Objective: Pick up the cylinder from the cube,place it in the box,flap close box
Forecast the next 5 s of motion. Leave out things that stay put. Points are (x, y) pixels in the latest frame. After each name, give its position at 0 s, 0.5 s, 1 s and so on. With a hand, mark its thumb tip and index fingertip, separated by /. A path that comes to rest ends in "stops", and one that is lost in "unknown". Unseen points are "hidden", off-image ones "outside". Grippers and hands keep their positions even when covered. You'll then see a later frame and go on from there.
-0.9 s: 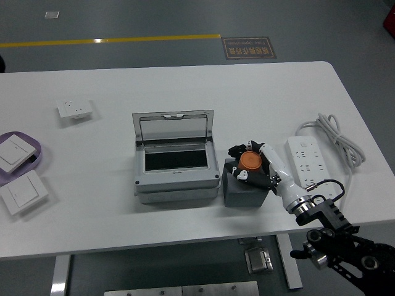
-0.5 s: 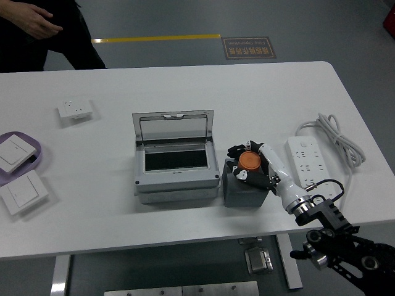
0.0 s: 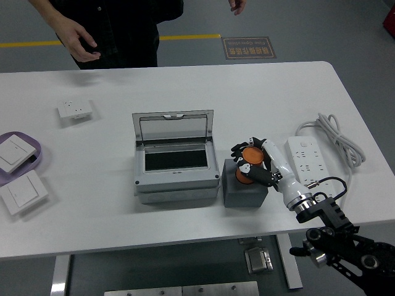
orange cylinder: (249, 165) (220, 141) (184, 159) (176, 161) (183, 158) (183, 164) hidden hidden hidden hidden hidden
transparent hinged box lid: (173, 126) (173, 126) (173, 127) (174, 127) (174, 128) (174, 128) (174, 128) (174, 128) (174, 128) (175, 144) (175, 152)
white and black robot hand: (238, 162)/(232, 150) (206, 135)/(200, 125) (164, 164)/(159, 142) (157, 169)/(150, 150) (167, 164)/(157, 150) (154, 173)/(146, 146) (136, 162)/(136, 129) (139, 120)/(147, 95) (156, 117)/(164, 97) (150, 139)/(156, 118) (160, 143)/(164, 124)
human hand on the left: (96, 46)/(99, 55) (140, 97)/(129, 125) (149, 108)/(133, 138) (153, 112)/(134, 144) (154, 112)/(134, 144) (155, 112)/(135, 144) (155, 110)/(135, 144) (155, 112)/(135, 144) (154, 113)/(135, 144) (153, 117)/(134, 145) (62, 68)/(53, 82)
human hand on the right: (232, 6)/(236, 15) (196, 97)/(218, 113) (194, 107)/(216, 131) (195, 111)/(215, 139) (195, 111)/(215, 139) (196, 111)/(215, 139) (195, 111)/(216, 137) (195, 109)/(215, 139) (196, 111)/(215, 139) (200, 111)/(222, 131) (132, 76)/(146, 87)

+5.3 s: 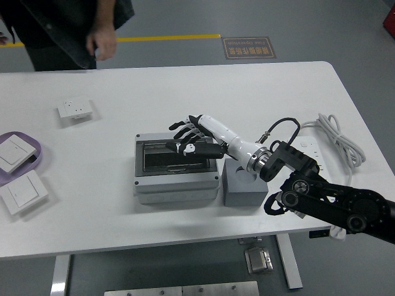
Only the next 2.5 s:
white and black robot hand: (166, 145)/(169, 128) (215, 96)/(218, 83) (265, 69)/(268, 60) (295, 61)/(297, 54) (325, 55)/(326, 49) (342, 51)/(343, 46)

